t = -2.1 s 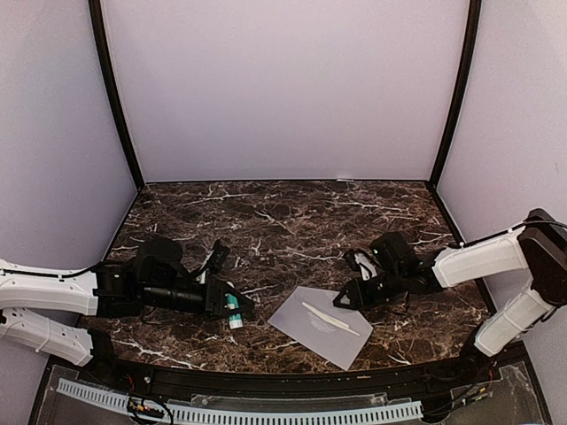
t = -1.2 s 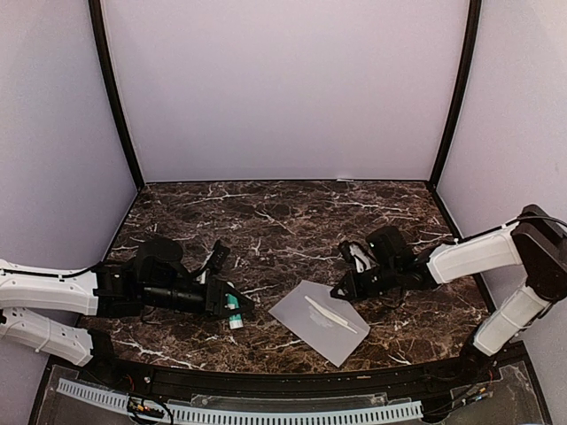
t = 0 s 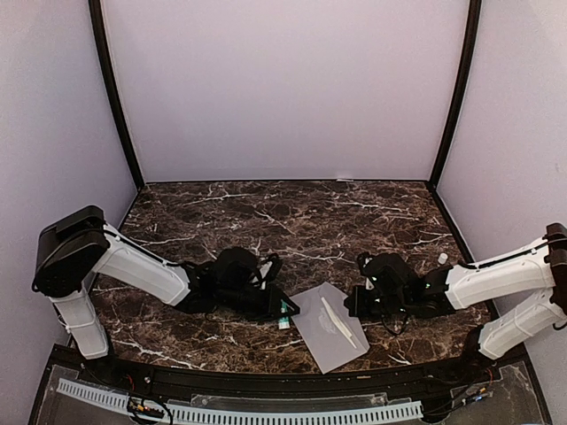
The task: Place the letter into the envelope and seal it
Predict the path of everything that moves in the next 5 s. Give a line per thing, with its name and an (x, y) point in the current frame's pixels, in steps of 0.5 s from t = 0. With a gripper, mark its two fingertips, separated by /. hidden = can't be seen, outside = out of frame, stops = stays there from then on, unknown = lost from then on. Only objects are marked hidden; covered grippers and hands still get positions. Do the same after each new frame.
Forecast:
green and white glue stick: (282, 310) (291, 313) (291, 313) (291, 313) (291, 313) (291, 313) (291, 313) (306, 298) (316, 302) stops
robot's left gripper: (293, 313)/(298, 311) (300, 317)/(306, 315) (300, 317)/(306, 316) (300, 317)/(306, 316) (300, 317)/(306, 316) (300, 317)/(306, 316) (301, 317)/(307, 315) (314, 302)/(320, 300) (324, 306)/(330, 304) stops
robot's right gripper: (346, 302)/(346, 302) (342, 304)/(349, 304) (361, 280)/(375, 283) (371, 304)/(377, 305) (342, 312)/(346, 312) (324, 323)/(328, 323) (324, 323)/(326, 323) (324, 323)/(324, 323) (325, 323)/(325, 323) (337, 333)/(337, 333) (332, 328)/(332, 328)

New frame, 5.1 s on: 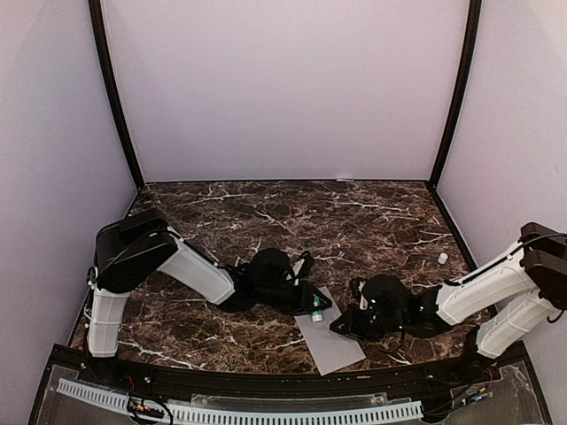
robot's right gripper: (332, 326)/(332, 326) (328, 313)/(328, 313) (323, 326)/(323, 326) (329, 330)/(329, 330) (333, 332)/(333, 332) (326, 320)/(326, 320) (320, 312)/(320, 312) (321, 327)/(321, 327) (328, 335)/(328, 335) (323, 319)/(323, 319) (319, 317)/(319, 317)

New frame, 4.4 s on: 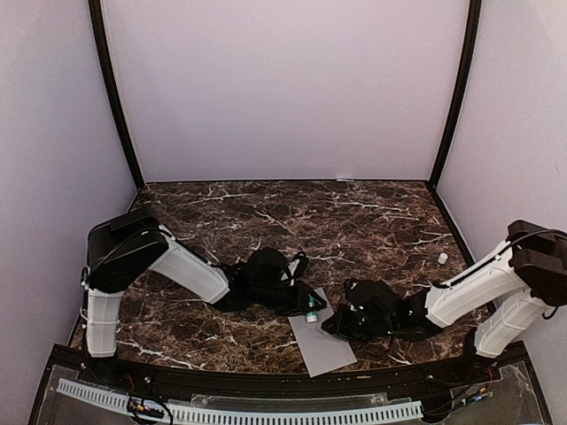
green and white glue stick: (310, 303) (310, 303) (310, 304) (310, 304) (296, 272) (284, 255) (280, 254) (284, 252) (291, 246) stops
robot's left gripper: (319, 307)/(324, 306) (319, 307)/(324, 305) (318, 308)/(324, 306) (318, 308)/(324, 306) (309, 291)/(315, 289) (294, 244)/(298, 244) (304, 254)/(306, 255) (308, 259)/(309, 261) (308, 258)/(312, 261) (293, 241)/(296, 242) (301, 244)/(303, 243)
robot's right gripper: (324, 325)/(324, 325) (320, 315)/(320, 315) (317, 327)/(317, 327) (329, 334)/(329, 334) (333, 327)/(339, 330) (321, 296)/(331, 298) (282, 290)/(290, 284) (278, 283)/(283, 279) (283, 276)/(286, 274) (290, 266)/(292, 264) (288, 270)/(290, 269)

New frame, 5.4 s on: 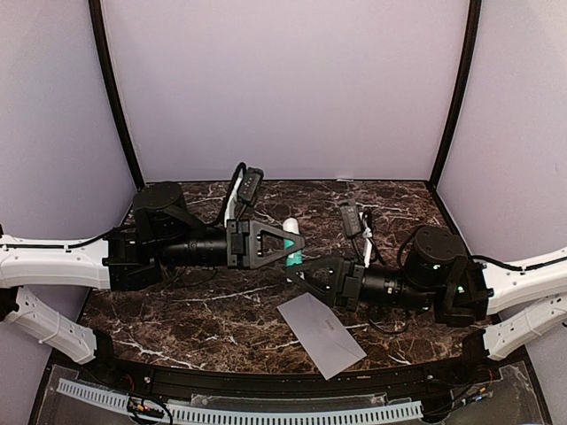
green and white glue stick: (293, 248) (291, 247) (286, 245) (284, 247) (279, 243) (274, 237) (267, 248) (278, 254) (274, 245) (267, 234) (265, 230)
robot's left gripper: (302, 244)/(303, 243) (302, 241)/(301, 241) (298, 237)/(295, 237) (297, 239)/(293, 238) (295, 239)/(292, 239) (282, 233)/(284, 232) (271, 245)/(276, 243) (283, 249)/(287, 246) (279, 230)/(280, 227) (277, 220)/(273, 220) (276, 218)/(271, 219)
robot's right gripper: (287, 270)/(292, 267) (284, 290)/(283, 282) (285, 284)/(280, 279) (285, 276)/(281, 273) (284, 274)/(282, 272) (272, 259)/(276, 258) (264, 266)/(272, 264) (269, 268)/(290, 262) (288, 258)/(298, 252) (278, 265)/(275, 258) (271, 267)/(267, 261)

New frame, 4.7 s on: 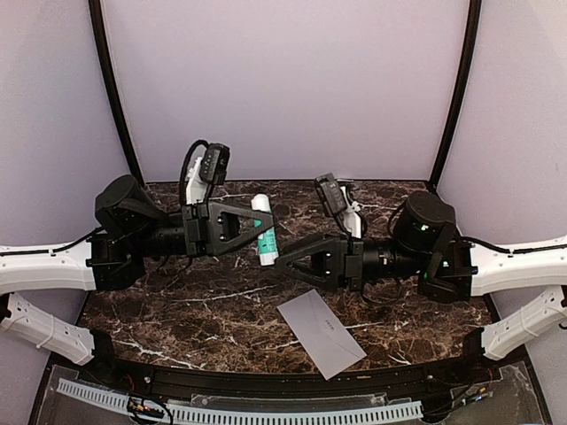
green and white glue stick: (265, 230) (265, 230) (264, 230) (268, 238) (262, 250) (255, 262) (255, 264) (247, 255) (242, 251) stops
robot's left gripper: (277, 220)/(272, 220) (276, 220)/(272, 221) (276, 220)/(271, 220) (277, 230)/(277, 230) (264, 245)/(268, 243) (259, 259)/(264, 255) (256, 257)/(260, 254) (256, 247)/(256, 245) (251, 239)/(246, 240) stops
robot's right gripper: (275, 266)/(272, 259) (268, 269)/(264, 263) (265, 263)/(264, 261) (269, 263)/(271, 262) (260, 269)/(267, 268) (257, 279)/(265, 277) (260, 280)/(283, 271) (277, 271)/(287, 262) (248, 278)/(253, 269) (242, 283)/(244, 277) (242, 282)/(243, 279)

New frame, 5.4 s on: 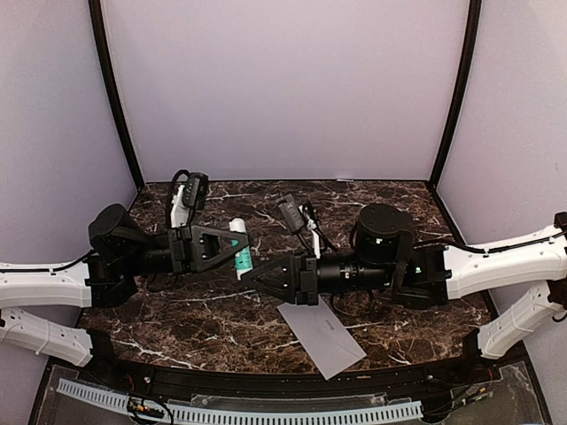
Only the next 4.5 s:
green and white glue stick: (242, 250) (249, 258) (257, 266) (260, 267) (260, 258) (262, 253) (261, 252) (260, 248) (260, 246) (259, 258)
robot's left gripper: (252, 241)/(248, 241) (259, 250)/(260, 250) (262, 257)/(267, 255) (262, 261)/(267, 259) (270, 247)/(269, 247) (272, 242)/(268, 242) (272, 241)/(267, 242) (270, 238)/(267, 238) (266, 233)/(268, 232) (264, 253)/(269, 251)
robot's right gripper: (243, 278)/(245, 276) (256, 280)/(260, 280) (268, 277)/(271, 277) (277, 267)/(289, 266) (283, 266)/(287, 260) (262, 286)/(261, 277) (262, 279)/(261, 276) (262, 273)/(263, 271) (258, 260)/(264, 259) (256, 276)/(264, 274)

